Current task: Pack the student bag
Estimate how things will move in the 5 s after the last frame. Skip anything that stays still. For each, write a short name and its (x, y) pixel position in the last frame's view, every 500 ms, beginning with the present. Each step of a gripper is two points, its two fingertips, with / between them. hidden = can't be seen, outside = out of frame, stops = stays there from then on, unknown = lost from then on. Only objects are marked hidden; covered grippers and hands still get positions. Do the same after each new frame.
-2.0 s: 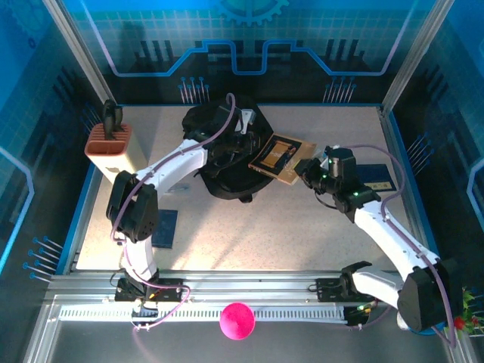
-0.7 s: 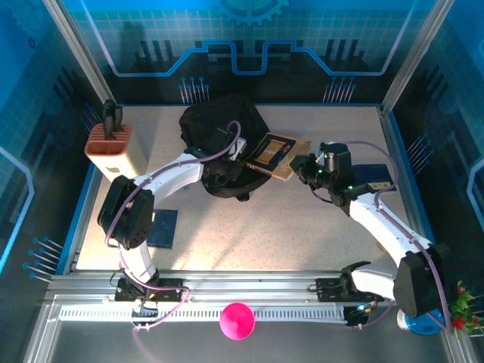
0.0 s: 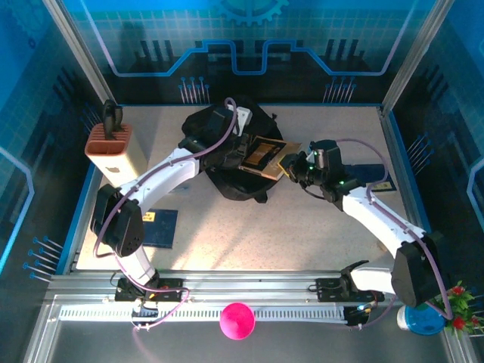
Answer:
black backpack: (233, 149) (233, 144) (238, 156) (238, 158) (239, 159) (239, 159) (243, 159) (244, 159) (243, 156) (243, 153) (243, 150)
tan and black book: (269, 157) (265, 151) (269, 173) (262, 163) (252, 158) (247, 159) hidden hidden hidden hidden hidden
robot's left gripper: (247, 137)/(248, 137) (249, 134)/(250, 134) (252, 135)/(252, 136) (256, 137)/(257, 138) (257, 138)/(258, 138) (255, 137)/(256, 137) (242, 150)/(256, 153) (228, 164)/(247, 163) (223, 157)/(241, 151) (221, 147)/(242, 140) (218, 154)/(239, 147)
robot's right gripper: (280, 162)/(281, 165) (274, 160)/(275, 162) (282, 180)/(284, 183) (271, 156)/(272, 158) (260, 158)/(261, 160) (252, 157)/(259, 167) (295, 150)/(311, 166) (323, 153)/(344, 169) (329, 153)/(349, 168) (329, 158)/(349, 173) (323, 167)/(342, 181)

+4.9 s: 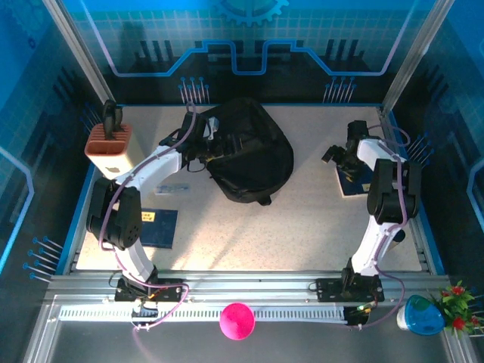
thick navy book with yellow label: (365, 179) (341, 199) (332, 206) (331, 206) (320, 208) (318, 209) (317, 208) (315, 207) (313, 205) (313, 197) (312, 193)
robot's left gripper: (218, 153)/(239, 147) (223, 156)/(244, 149) (250, 160)/(271, 157) (255, 162)/(276, 160) (264, 167)/(283, 166) (294, 190)/(309, 192) (293, 203)/(303, 204) (292, 203)/(302, 205) (293, 201)/(302, 200) (300, 196)/(307, 195) (303, 193)/(305, 193)
robot's right gripper: (327, 163)/(346, 177) (298, 190)/(316, 203) (319, 177)/(337, 191) (319, 174)/(337, 185) (300, 180)/(315, 188) (331, 202)/(343, 209) (334, 214)/(339, 218) (327, 211)/(331, 215) (325, 210)/(330, 213) (325, 203)/(328, 206) (323, 200)/(328, 205)

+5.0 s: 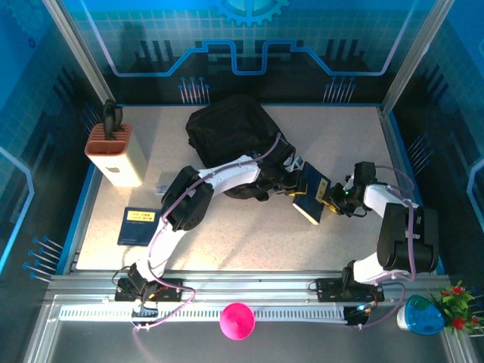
thick navy book with yellow label: (312, 193) (275, 165) (251, 145) (246, 137) (245, 136) (265, 138) (316, 142) (326, 156) (321, 159) (316, 163) (305, 169)
robot's left gripper: (303, 194)/(305, 193) (276, 166)/(278, 166) (247, 150)/(248, 149) (245, 144)/(246, 142) (243, 142)/(244, 140) (235, 153)/(245, 142) (252, 164)/(267, 159) (272, 169)/(284, 170) (278, 171)/(284, 172) (279, 169)/(279, 169) (272, 143)/(272, 143)
robot's right gripper: (323, 200)/(328, 205) (317, 171)/(325, 185) (282, 161)/(288, 178) (265, 146)/(268, 161) (258, 143)/(258, 149) (277, 144)/(277, 146) (329, 149)/(330, 150) (337, 164)/(338, 165) (336, 166)/(337, 167) (336, 166)/(337, 167) (318, 172)/(319, 173)

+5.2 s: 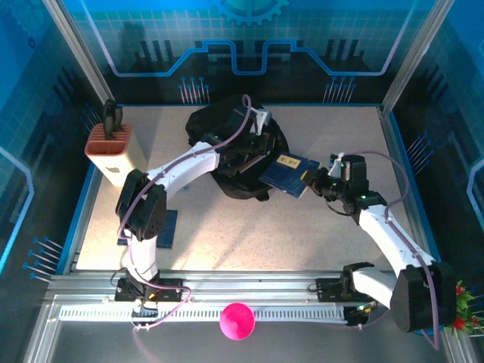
thick navy book with yellow label: (289, 175) (273, 163) (256, 158) (246, 155) (242, 154) hidden hidden hidden hidden hidden hidden
thin navy book with yellow label: (147, 228) (147, 228) (147, 228) (147, 228) (147, 228) (147, 228) (147, 228) (150, 227) (161, 226) (197, 221) (200, 221)
robot's left gripper: (272, 142)/(272, 142) (272, 140)/(272, 140) (272, 138)/(272, 138) (271, 132)/(271, 132) (265, 129)/(265, 129) (255, 142)/(265, 140) (201, 172)/(226, 168) (153, 217)/(175, 200) (174, 219)/(193, 204) (213, 216)/(233, 203) (180, 210)/(199, 192)
robot's right gripper: (303, 177)/(304, 178) (286, 165)/(287, 166) (273, 162)/(275, 163) (261, 158)/(263, 161) (252, 158)/(258, 167) (289, 153)/(302, 167) (298, 160)/(319, 172) (290, 161)/(311, 172) (287, 159)/(308, 170) (281, 155)/(301, 165) (243, 162)/(264, 161)

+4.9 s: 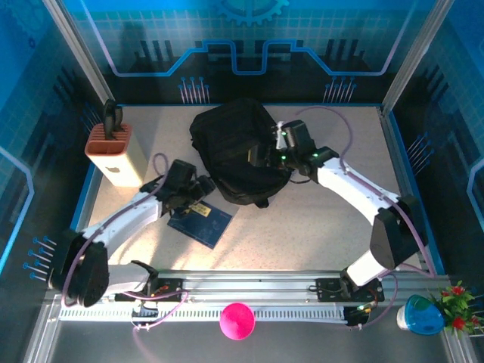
thin navy book with yellow label: (200, 221) (200, 221) (200, 221) (200, 221) (200, 220) (200, 216) (200, 212) (195, 183) (203, 162) (221, 148) (239, 134)
robot's left gripper: (191, 206)/(210, 189) (168, 230)/(183, 215) (173, 234)/(183, 222) (177, 232)/(187, 221) (181, 231)/(191, 220) (186, 220)/(193, 211) (192, 217)/(195, 213) (183, 188)/(185, 187) (200, 151)/(201, 149) (228, 141)/(229, 139) (233, 138)/(233, 136)
robot's right gripper: (253, 156)/(275, 158) (208, 187)/(224, 179) (204, 203)/(213, 198) (208, 208)/(215, 205) (209, 209)/(213, 207) (210, 207)/(214, 205) (210, 206)/(214, 204) (220, 170)/(235, 167) (272, 157)/(288, 168) (264, 146)/(270, 163) (256, 143)/(258, 155)

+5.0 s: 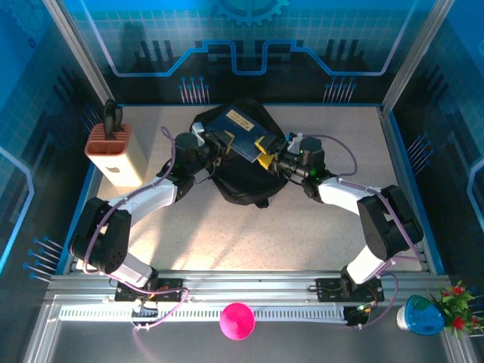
thin navy book with yellow label: (239, 134) (255, 135) (294, 136) (323, 144) (331, 149) (335, 151) (327, 157) (287, 166) (273, 164) (259, 163) (248, 162)
robot's left gripper: (233, 138)/(233, 136) (233, 144)/(238, 135) (248, 159)/(261, 153) (277, 175)/(287, 176) (281, 177)/(288, 179) (283, 180)/(285, 181) (275, 158)/(275, 159) (276, 146)/(276, 146) stops
robot's right gripper: (256, 143)/(258, 155) (261, 146)/(261, 148) (306, 142)/(307, 143) (341, 154)/(342, 155) (343, 158)/(344, 160) (343, 159)/(344, 160) (337, 164)/(338, 165) (299, 170)/(300, 171) (279, 167)/(281, 168) (263, 158)/(265, 160) (265, 168)/(271, 176)

